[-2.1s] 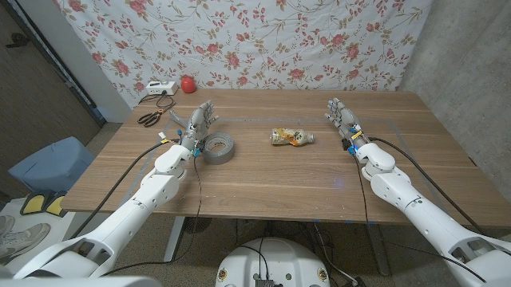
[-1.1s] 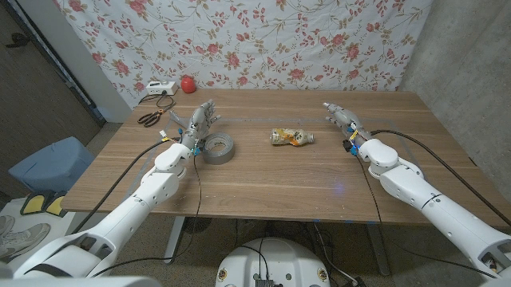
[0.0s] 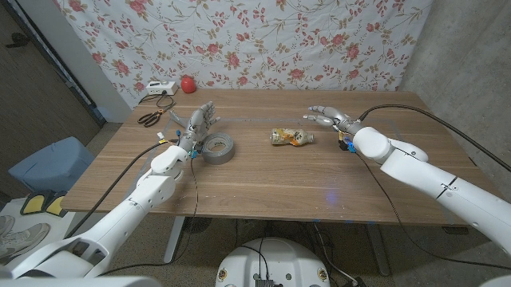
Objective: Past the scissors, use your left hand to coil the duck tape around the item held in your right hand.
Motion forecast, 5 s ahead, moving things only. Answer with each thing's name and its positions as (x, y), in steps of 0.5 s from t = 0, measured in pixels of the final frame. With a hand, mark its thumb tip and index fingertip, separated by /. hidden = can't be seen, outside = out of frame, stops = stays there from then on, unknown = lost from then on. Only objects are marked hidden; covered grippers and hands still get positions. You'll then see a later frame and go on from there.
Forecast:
yellow-labelled bottle: (291, 137) (291, 137) (291, 137) (291, 137) (291, 137) (291, 138) (292, 138) (291, 135) (289, 129) (289, 125) (289, 123)
left robot hand: (220, 117)/(212, 101) (219, 118)/(211, 102) (218, 119)/(210, 102) (217, 119)/(209, 103) (216, 119)/(209, 102) (216, 118)/(209, 102) (217, 118)/(210, 102) (217, 117)/(212, 101) (216, 114)/(215, 102) (219, 115)/(217, 109) (221, 129)/(218, 119)
right robot hand: (303, 117)/(308, 108) (302, 126)/(303, 113) (299, 133)/(298, 118) (296, 138)/(296, 122) (295, 141)/(293, 126) (296, 144)/(292, 129) (296, 145)/(292, 128) (294, 144)/(291, 125) (292, 140)/(291, 120) (291, 136)/(291, 116) (292, 134)/(293, 115)

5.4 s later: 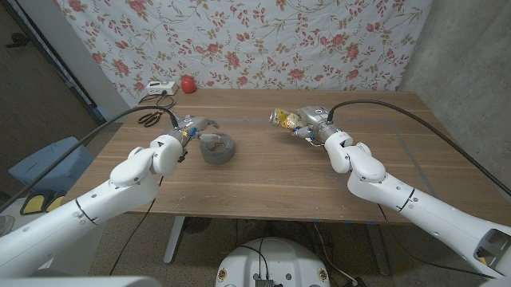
gray duct tape roll: (217, 148) (217, 148) (217, 148) (217, 148) (217, 148) (218, 148) (220, 147) (223, 133) (222, 105) (215, 76) (218, 56)
left robot hand: (223, 140)/(219, 127) (225, 142)/(221, 129) (227, 145)/(222, 132) (229, 148)/(223, 135) (231, 151)/(223, 139) (233, 152)/(223, 142) (234, 153)/(223, 143) (235, 144)/(224, 129) (237, 116)/(221, 102) (232, 86)/(213, 75) (237, 66)/(215, 55)

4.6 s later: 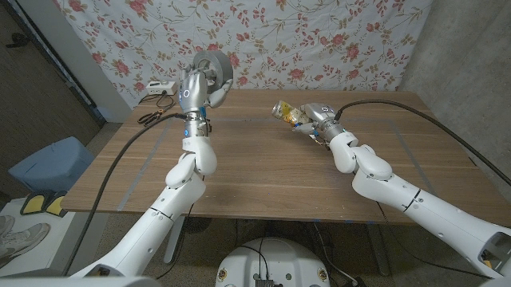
yellow-labelled bottle: (291, 116) (288, 113) (281, 111) (274, 111) (270, 111) (266, 113) (265, 114) (267, 115) (270, 115) (275, 110) (279, 105)
gray duct tape roll: (213, 70) (220, 53) (236, 45) (254, 41) (269, 39) (282, 39) (288, 40) (292, 42) (296, 47) (297, 57) (300, 72)
left robot hand: (232, 81)/(212, 69) (239, 63)/(218, 53) (253, 54)/(233, 44) (269, 50)/(251, 38) (283, 49)/(266, 36) (293, 50)/(278, 34) (299, 51)/(284, 35) (304, 53)/(288, 37) (306, 58)/(292, 40) (302, 67)/(293, 49) (296, 77)/(294, 63)
right robot hand: (292, 129)/(299, 108) (289, 128)/(295, 106) (282, 126)/(289, 104) (276, 124)/(282, 103) (272, 123)/(277, 103) (269, 124)/(273, 104) (267, 125)/(271, 105) (267, 127)/(272, 106) (271, 126)/(276, 106) (274, 122)/(281, 103) (278, 116)/(285, 98)

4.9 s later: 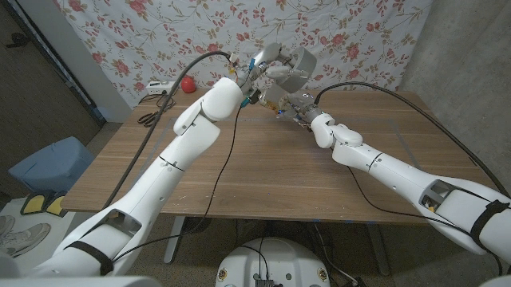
yellow-labelled bottle: (278, 106) (283, 99) (293, 93) (303, 88) (310, 83) (316, 82) (323, 80) (327, 76) (322, 74) (309, 80) (300, 89)
gray duct tape roll: (299, 70) (303, 81) (301, 85) (297, 88) (294, 91) (288, 94) (282, 99) (272, 102) (269, 102) stops
left robot hand: (296, 76)/(293, 61) (294, 82)/(297, 71) (292, 88)/(295, 76) (291, 93)/(291, 80) (286, 98)/(288, 84) (277, 103)/(281, 90) (269, 107)/(274, 96) (259, 109)/(263, 100) stops
right robot hand: (277, 117)/(284, 99) (280, 111)/(290, 93) (290, 103)/(300, 88) (300, 95)/(311, 83) (309, 89)/(319, 81) (312, 86)/(324, 80) (317, 83)/(329, 78) (325, 78)/(333, 77) (322, 75)/(328, 80) (313, 81)/(313, 88) (305, 91)/(300, 98)

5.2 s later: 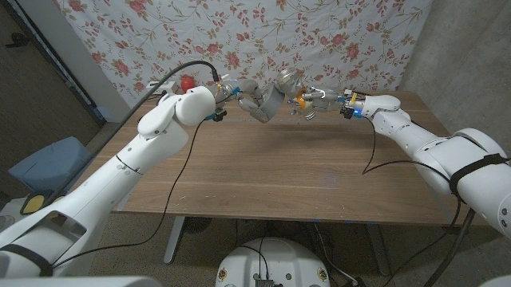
yellow-labelled bottle: (297, 94) (296, 100) (296, 102) (297, 105) (297, 115) (291, 116) (289, 124) (288, 130) (288, 131) stops
gray duct tape roll: (268, 103) (268, 104) (268, 104) (267, 106) (259, 115) (259, 119) (257, 128) (255, 133) stops
left robot hand: (258, 112)/(261, 100) (259, 112)/(261, 101) (259, 111)/(262, 101) (260, 112)/(263, 102) (258, 118)/(262, 107) (257, 126)/(260, 112) (254, 136)/(258, 122) (252, 140)/(256, 127) (252, 140)/(256, 128) (253, 138)/(255, 124) (255, 131)/(255, 115)
right robot hand: (303, 96)/(295, 102) (299, 103)/(290, 107) (299, 105)/(289, 108) (300, 108)/(293, 108) (299, 118)/(300, 110) (292, 120)/(297, 110) (290, 128)/(296, 117) (288, 134)/(296, 121) (289, 136)/(295, 121) (291, 134)/(295, 120) (289, 130)/(292, 116)

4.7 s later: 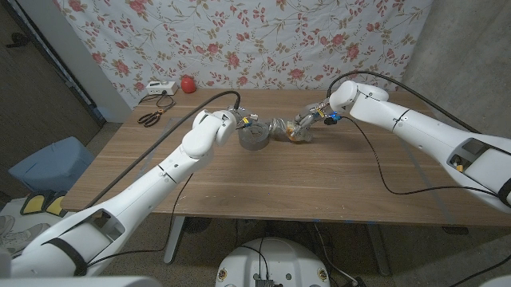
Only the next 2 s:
left robot hand: (254, 136)/(255, 122) (255, 127)/(255, 111) (257, 119)/(255, 92) (260, 106)/(250, 76) (255, 94)/(243, 67)
right robot hand: (292, 133)/(295, 119) (287, 128)/(290, 115) (281, 112)/(284, 104) (286, 94)/(289, 89) (297, 79)/(299, 77)

